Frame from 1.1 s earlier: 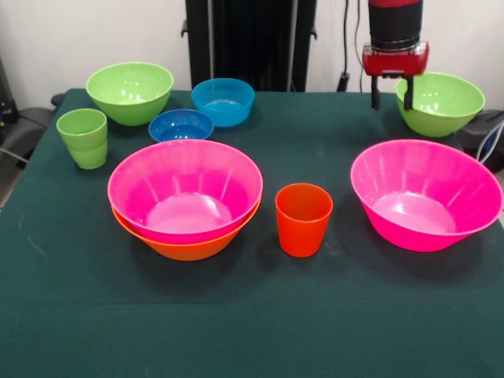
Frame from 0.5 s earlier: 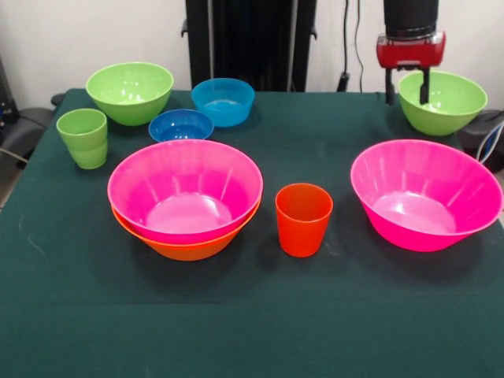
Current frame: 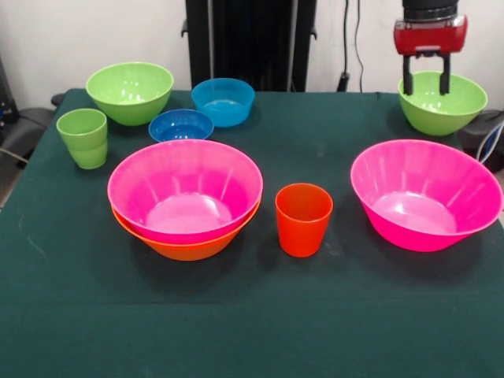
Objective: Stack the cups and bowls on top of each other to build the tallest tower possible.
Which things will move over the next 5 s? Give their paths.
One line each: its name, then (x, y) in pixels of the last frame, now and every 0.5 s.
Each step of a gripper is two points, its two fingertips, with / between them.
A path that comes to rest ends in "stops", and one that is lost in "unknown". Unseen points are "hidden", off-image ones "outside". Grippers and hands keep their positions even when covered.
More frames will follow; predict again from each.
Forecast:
gripper: (432, 98)/(406, 98) (455, 90)/(428, 90) (449, 94)/(423, 93) (434, 99)/(410, 97) (416, 104)/(392, 102) (411, 108)/(388, 107) (414, 108)/(391, 107) (422, 93)/(397, 92) (430, 77)/(404, 77) (424, 83)/(400, 82) (417, 91)/(394, 90)

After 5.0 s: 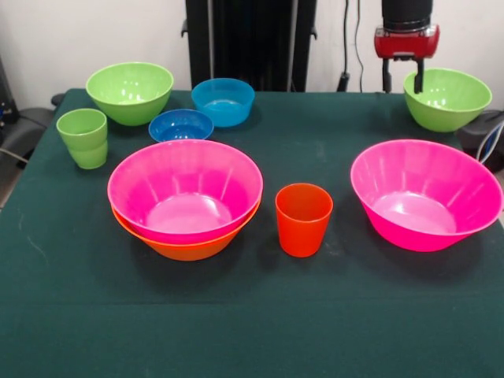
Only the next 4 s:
green bowl: (447, 99) (448, 99) (450, 99) (450, 99) (450, 99) (454, 101) (458, 105) (447, 90) (402, 80)
gripper: (416, 92)/(393, 91) (421, 94)/(399, 94) (430, 93)/(407, 92) (427, 98)/(405, 97) (422, 105)/(404, 104) (415, 105)/(414, 105) (418, 104)/(418, 104) (414, 87)/(414, 87) (362, 75)/(362, 75)

